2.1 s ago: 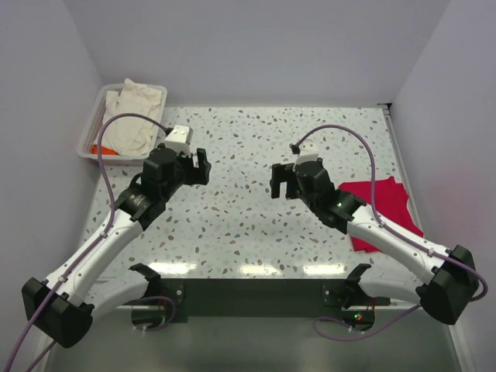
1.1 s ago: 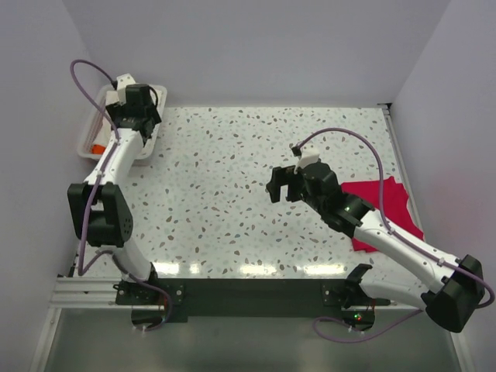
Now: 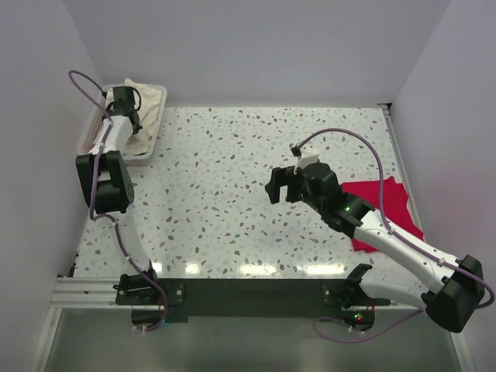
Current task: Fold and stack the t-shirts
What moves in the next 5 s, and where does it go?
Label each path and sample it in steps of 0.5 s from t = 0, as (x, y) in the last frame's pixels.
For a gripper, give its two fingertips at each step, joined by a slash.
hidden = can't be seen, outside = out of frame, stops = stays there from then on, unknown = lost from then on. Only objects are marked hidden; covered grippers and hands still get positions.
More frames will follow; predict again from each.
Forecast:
cream t-shirt: (131, 118) (134, 111) (162, 100) (213, 130) (236, 164) (243, 164) (243, 164) (244, 165) (255, 167) (261, 170) (263, 172)
robot's left gripper: (127, 134)/(127, 134) (117, 90)/(117, 90) (159, 51)/(159, 51) (241, 98)/(241, 98) (287, 144)/(287, 144) (243, 134)/(259, 133) (179, 152)/(193, 146) (182, 155)/(195, 149) (178, 167)/(190, 161) (173, 179)/(182, 173) (176, 181)/(180, 178)
robot's right gripper: (266, 186)/(291, 179) (265, 188)/(291, 181) (266, 188)/(291, 181) (270, 185)/(296, 179) (279, 185)/(306, 181) (276, 196)/(300, 194) (263, 193)/(284, 193) (279, 196)/(279, 196) (320, 171)/(320, 171) (334, 175)/(334, 175) (338, 167)/(338, 167)

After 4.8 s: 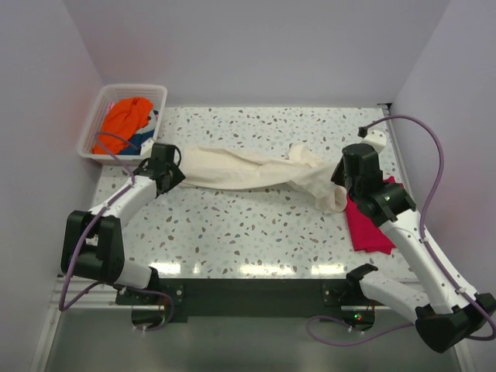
cream t-shirt: (263, 172) (263, 172) (263, 172) (263, 173) (263, 173) (262, 173) (252, 182) stops
robot's left gripper: (172, 182)/(179, 177) (179, 184)/(183, 181) (182, 179)/(186, 176) (180, 180)/(185, 177) (182, 182)/(183, 181) (179, 166)/(179, 166) (167, 205)/(170, 202) (174, 228)/(184, 219) (180, 230)/(190, 222) (187, 222)/(187, 222) (177, 205)/(177, 205)
robot's right gripper: (339, 167)/(339, 167) (335, 168)/(335, 168) (332, 169)/(332, 169) (330, 169)/(330, 169) (329, 169)/(329, 169) (329, 170)/(329, 170) (336, 182)/(336, 182) (328, 193)/(328, 193) (325, 192)/(325, 192) stops

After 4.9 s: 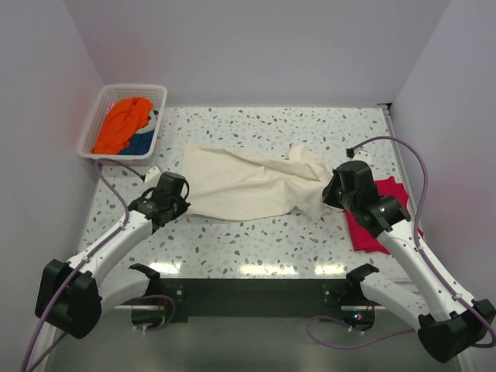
cream t-shirt: (251, 183) (249, 185) (249, 186) (249, 186) (252, 184) (257, 182) (249, 183) (236, 158) (244, 103) (253, 109) (261, 156)
robot's left gripper: (182, 206)/(182, 206) (175, 216)/(175, 216) (180, 230)/(185, 226) (181, 233)/(192, 226) (186, 219)/(186, 219) (157, 159)/(157, 159) (131, 119)/(131, 119) (160, 61)/(160, 61) (133, 2)/(133, 2) (167, 137)/(167, 137) (162, 192)/(162, 192)
robot's right gripper: (324, 191)/(324, 191) (321, 195)/(321, 195) (321, 195)/(321, 195) (321, 196)/(321, 196) (322, 196)/(322, 196) (337, 181)/(337, 181) (370, 134)/(370, 134) (308, 68)/(308, 68) (353, 3)/(353, 3) (320, 167)/(320, 167) (322, 208)/(322, 208)

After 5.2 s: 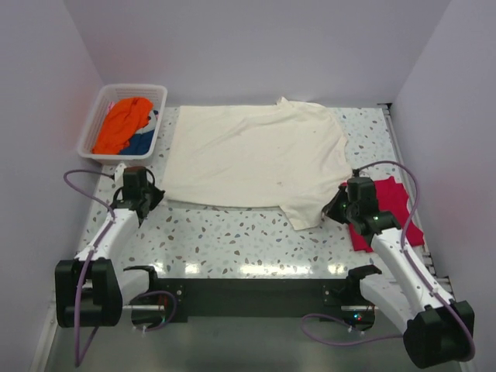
cream t-shirt: (260, 157) (259, 152) (259, 148) (259, 145) stops
robot's left gripper: (160, 194)/(160, 194) (169, 168)/(169, 168) (171, 160)/(171, 160) (171, 157)/(171, 157) (171, 154)/(171, 154) (172, 148)/(172, 148) (172, 145)/(174, 143) (171, 149)/(180, 142) (171, 165)/(179, 158) (171, 172)/(179, 165) (170, 172)/(178, 165)
robot's right gripper: (324, 209)/(324, 209) (316, 182)/(316, 182) (315, 164)/(315, 164) (320, 155)/(320, 155) (328, 154)/(328, 154) (327, 157)/(327, 157) (323, 153)/(323, 153) (319, 144)/(326, 147) (331, 167)/(340, 170) (332, 181)/(340, 185) (345, 194)/(351, 198)

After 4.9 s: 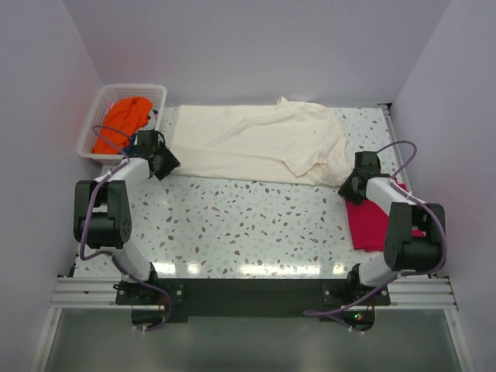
folded red t-shirt: (382, 216) (391, 220) stops
robot's right gripper: (342, 195)/(348, 199) (353, 191)/(359, 197) (320, 155)/(329, 158) (307, 166)/(315, 169) (307, 147)/(307, 147) (300, 137)/(303, 138) (304, 138)/(313, 142) (314, 165)/(318, 166) (328, 159)/(339, 163) (329, 170)/(338, 173) (343, 171)/(343, 171)

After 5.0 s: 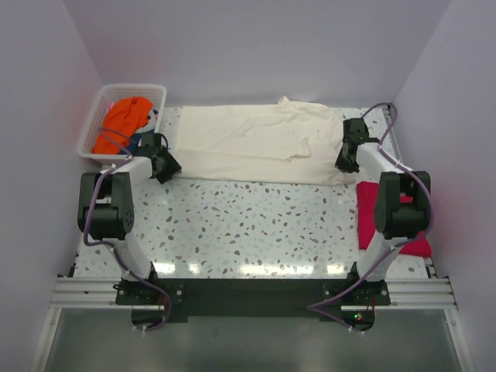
robot's left gripper: (171, 177)/(179, 171) (171, 177)/(179, 171) (168, 174)/(176, 168) (166, 168)/(175, 162) (167, 168)/(175, 161) (168, 168)/(177, 161) (167, 177)/(176, 170) (170, 181)/(179, 174) (171, 179)/(176, 175) (173, 177)/(173, 177) (172, 177)/(172, 177)
robot's right gripper: (344, 170)/(344, 170) (340, 175)/(353, 179) (318, 149)/(321, 150) (313, 158)/(314, 158) (300, 148)/(302, 149) (283, 138)/(291, 143) (298, 126)/(311, 134) (316, 174)/(331, 182) (335, 180)/(350, 190) (336, 179)/(351, 189) (342, 178)/(356, 188)

